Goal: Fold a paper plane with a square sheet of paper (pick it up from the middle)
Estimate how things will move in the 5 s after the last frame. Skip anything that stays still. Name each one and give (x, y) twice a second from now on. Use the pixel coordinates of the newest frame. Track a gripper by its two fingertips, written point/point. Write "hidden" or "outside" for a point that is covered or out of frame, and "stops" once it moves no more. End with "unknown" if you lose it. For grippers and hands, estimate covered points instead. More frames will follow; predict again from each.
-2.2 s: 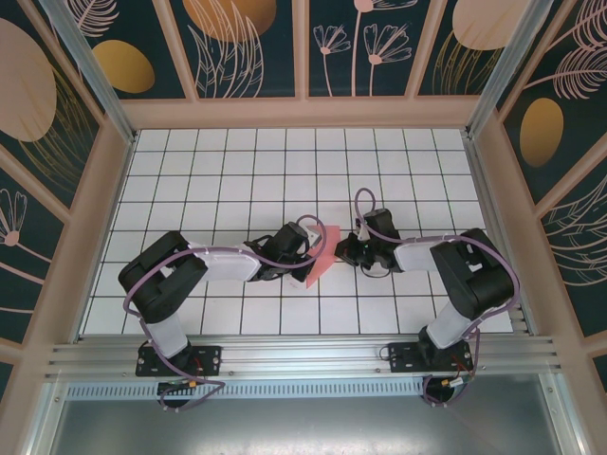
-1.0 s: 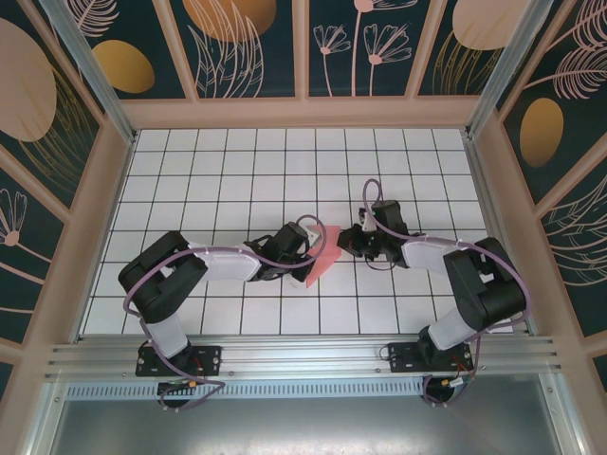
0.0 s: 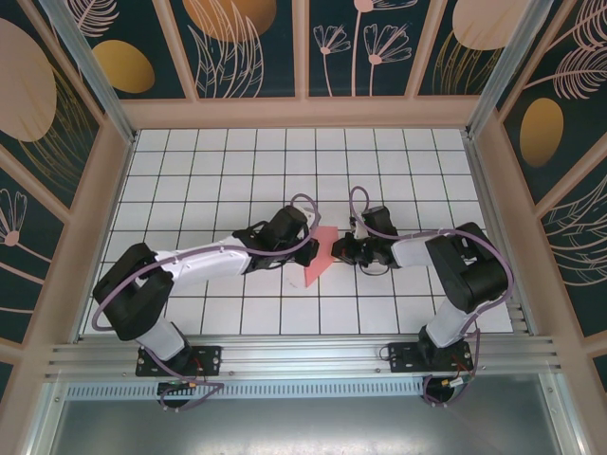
robot's left gripper: (313, 247)/(315, 247) (313, 263)/(313, 263) (313, 263)/(314, 263) (311, 248)/(312, 248) (311, 253)/(312, 253) (306, 257)/(307, 257) stops
robot's right gripper: (331, 253)/(331, 253) (331, 251)/(332, 251) (324, 250)/(325, 251) (325, 256)/(325, 256) (324, 254)/(324, 254) (319, 254)/(319, 254) (316, 268)/(316, 268) (314, 271)/(314, 271) (313, 276)/(313, 277) (310, 278)/(310, 279) (309, 280)/(310, 280)

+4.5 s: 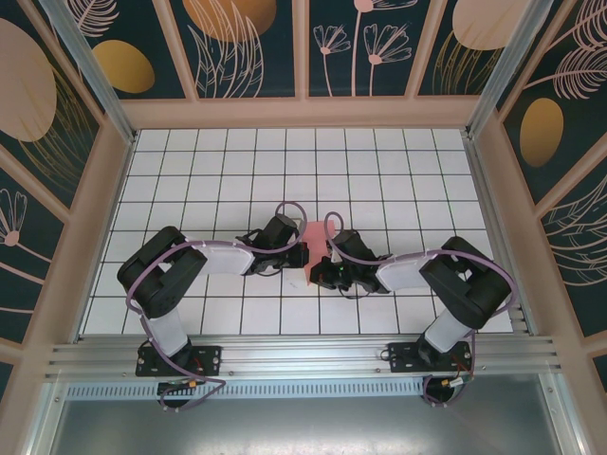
robot's right gripper: (310, 278)/(310, 279) (309, 280)/(310, 280) (307, 282)/(307, 282) (306, 281)/(306, 281) (317, 260)/(317, 260) (322, 255)/(322, 255) (325, 254)/(325, 254) (328, 249)/(328, 249) (332, 244)/(333, 244) (336, 238)/(343, 242) (335, 243)/(343, 248)

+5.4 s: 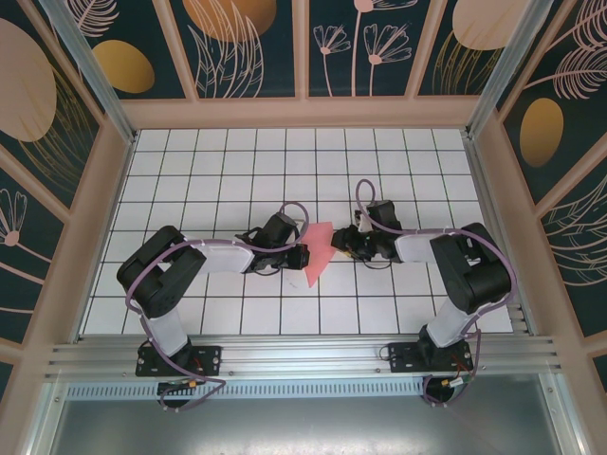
robot's left gripper: (307, 259)/(307, 259) (307, 260)/(307, 260) (307, 260)/(308, 260) (292, 249)/(305, 250) (303, 269)/(317, 274) (304, 261)/(316, 266) (305, 265)/(310, 268) (304, 265)/(311, 268) (310, 260)/(317, 264) (313, 262)/(314, 263) (307, 265)/(308, 266)
robot's right gripper: (331, 243)/(338, 248) (330, 243)/(337, 248) (328, 244)/(332, 248) (327, 248)/(327, 248) (325, 242)/(325, 242) (327, 244)/(328, 244) (328, 244)/(328, 244) (329, 246)/(330, 246) (328, 244)/(328, 244) (328, 244)/(328, 244) (326, 239)/(333, 243)

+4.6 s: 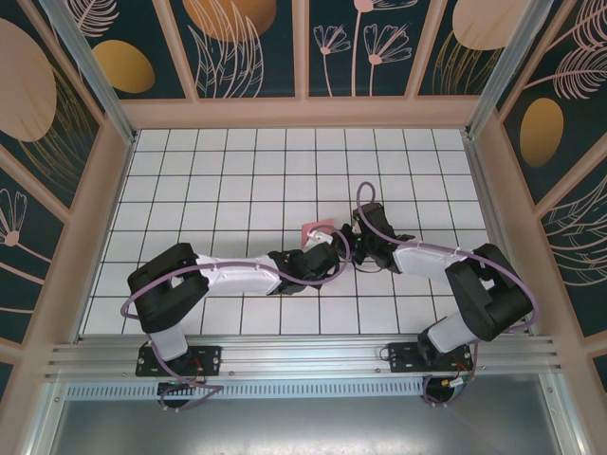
pink folded paper: (319, 247) (317, 249) (314, 250) (309, 250) stops
robot's left gripper: (313, 263)/(314, 263) (306, 262)/(306, 262) (305, 262)/(305, 262) (298, 263)/(299, 263) stops
robot's right gripper: (328, 244)/(328, 244) (327, 236)/(336, 241) (329, 249)/(330, 250) (317, 251)/(317, 251) (316, 252)/(317, 252) (316, 252)/(317, 252) (316, 252)/(316, 252) (316, 253)/(316, 253) (316, 253)/(316, 253) (316, 253)/(316, 253) (313, 244)/(315, 244)

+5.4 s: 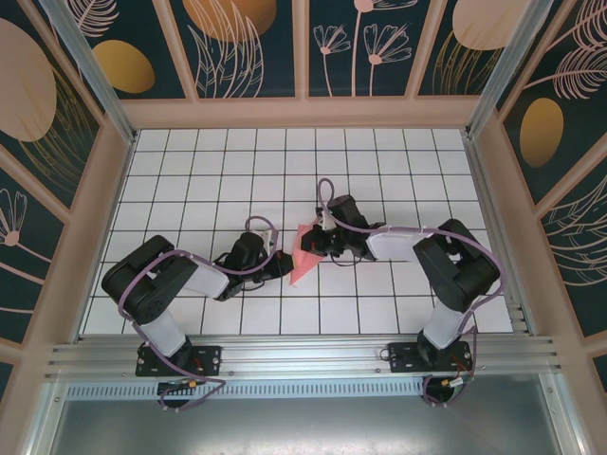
robot's left gripper: (294, 263)/(295, 263) (294, 263)/(295, 263) (292, 262)/(297, 261) (293, 262)/(293, 261) (296, 261)/(297, 261) (295, 260)/(298, 260) (295, 243)/(302, 241) (295, 248)/(300, 247) stops
robot's right gripper: (301, 246)/(301, 246) (302, 253)/(302, 253) (303, 253)/(303, 253) (303, 253)/(303, 253) (301, 250)/(301, 251) (306, 261)/(306, 261) (306, 261)/(306, 261) (306, 261)/(306, 261) (303, 259)/(304, 259) (300, 265)/(300, 265) (300, 264)/(301, 265)

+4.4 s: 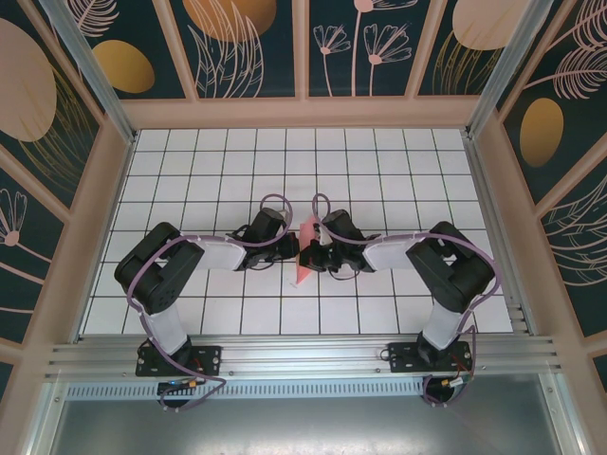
robot's right gripper: (299, 263)/(300, 263) (300, 265)/(300, 265) (299, 268)/(300, 268) (298, 271)/(299, 271) (297, 275)/(297, 275) (295, 275)/(295, 275) (294, 276)/(294, 276) (314, 242)/(314, 242) (310, 248)/(310, 249) (307, 236)/(307, 236) (312, 239)/(313, 239)

